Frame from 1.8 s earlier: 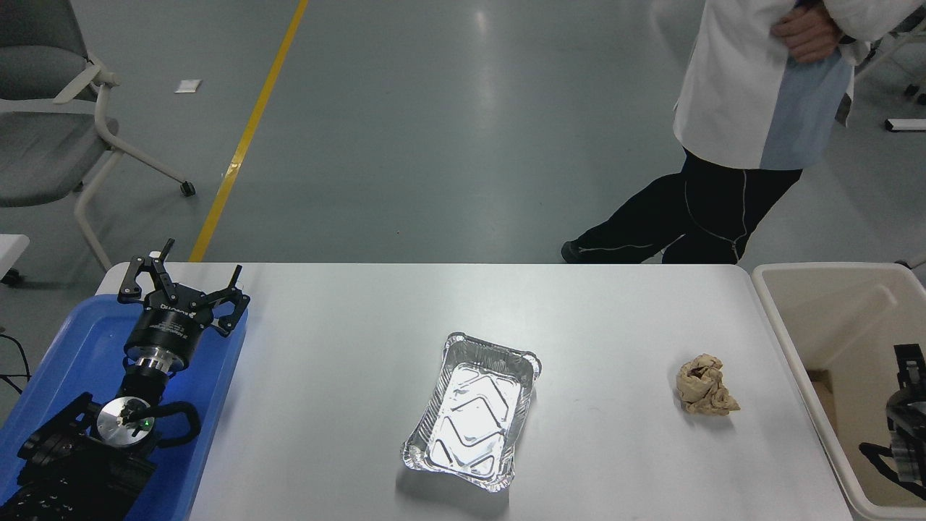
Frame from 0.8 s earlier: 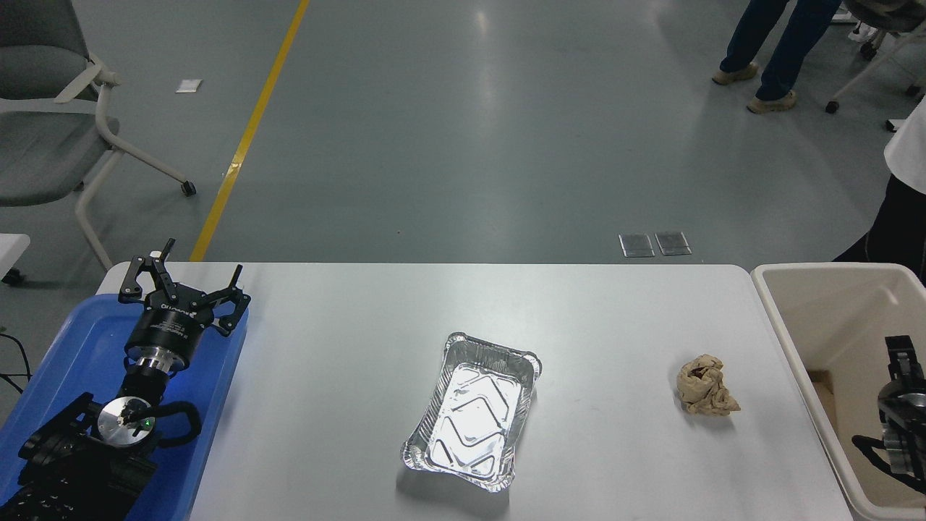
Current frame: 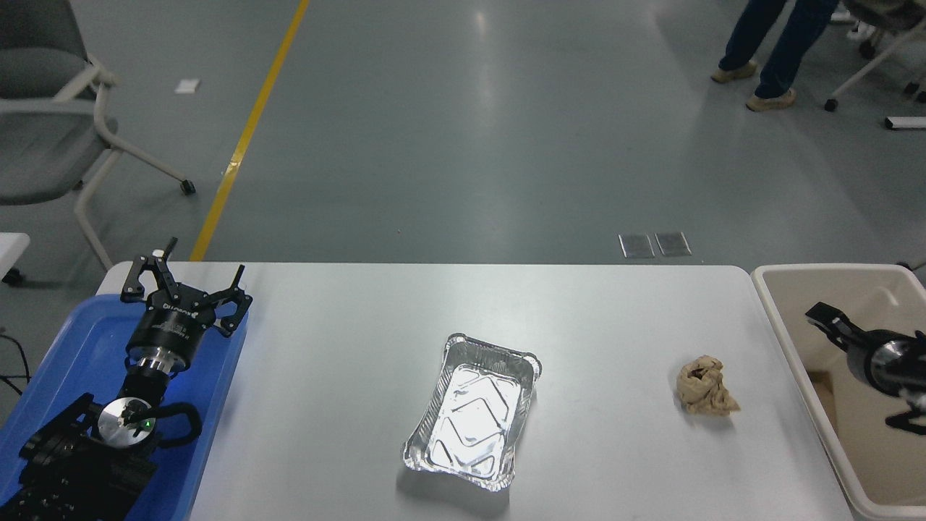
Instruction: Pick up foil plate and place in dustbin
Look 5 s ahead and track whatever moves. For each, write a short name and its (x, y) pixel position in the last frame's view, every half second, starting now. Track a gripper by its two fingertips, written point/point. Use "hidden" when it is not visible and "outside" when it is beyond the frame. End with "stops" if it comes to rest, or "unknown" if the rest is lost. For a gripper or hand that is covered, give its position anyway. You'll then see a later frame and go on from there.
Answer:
robot's right gripper: (824, 321)/(869, 365) (753, 327)/(817, 352) (693, 287)/(765, 306) (659, 282)/(736, 301) (604, 310)/(673, 340) (515, 353)/(575, 384) (509, 371)/(560, 403) (517, 388)/(563, 422) (514, 387)/(557, 422) (510, 402)/(551, 439) (509, 409)/(538, 437)

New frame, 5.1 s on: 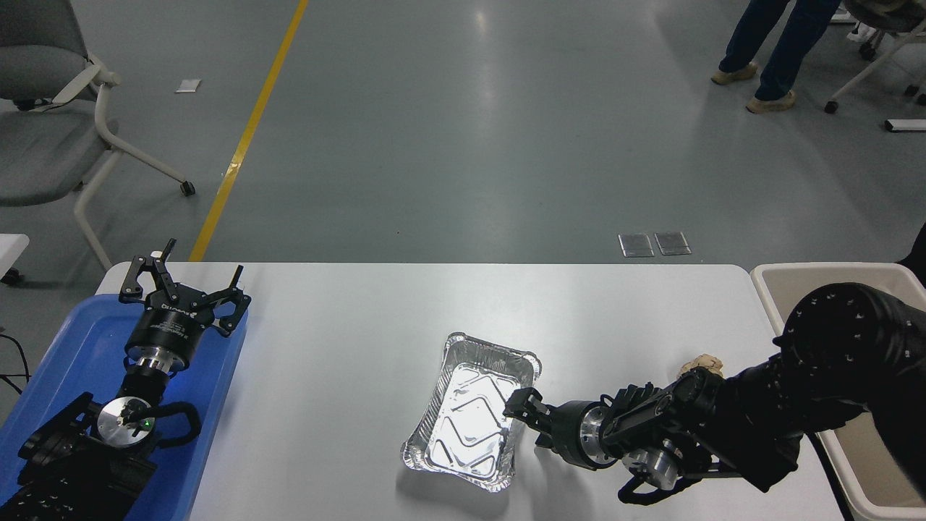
silver foil tray: (472, 411) (475, 411) (476, 395) (489, 368) (530, 264) (565, 157) (630, 130) (763, 161) (832, 236) (876, 306) (888, 357)
robot's right gripper: (509, 410)/(538, 437) (521, 428)/(521, 428) (516, 418)/(516, 418) (515, 394)/(515, 394) (581, 282)/(581, 282) (620, 142)/(620, 142) (701, 120)/(701, 120) (808, 179)/(808, 179) (880, 259)/(880, 259) outside outside

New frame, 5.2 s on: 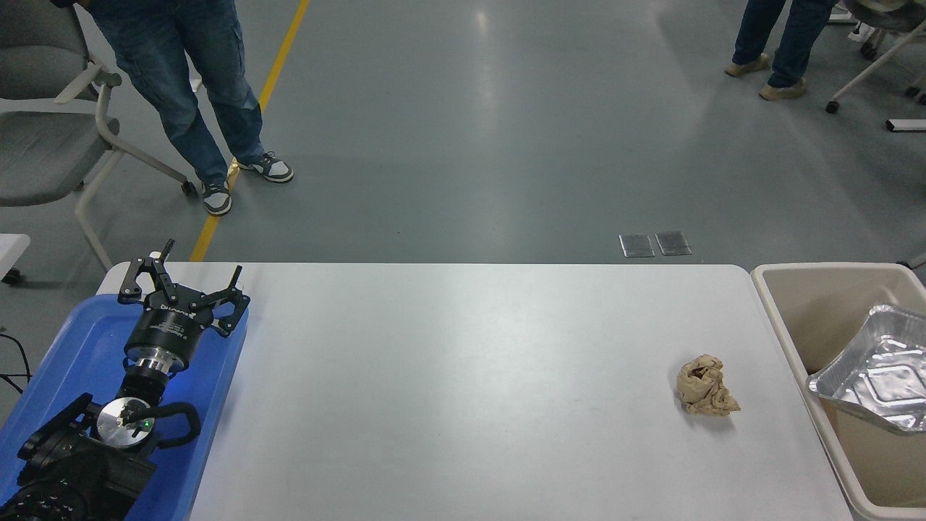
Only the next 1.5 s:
silver foil tray: (890, 372) hidden (828, 434) (828, 434)
robot's right gripper: outside (912, 353)/outside (763, 306)/(816, 341) (695, 289)/(761, 311)

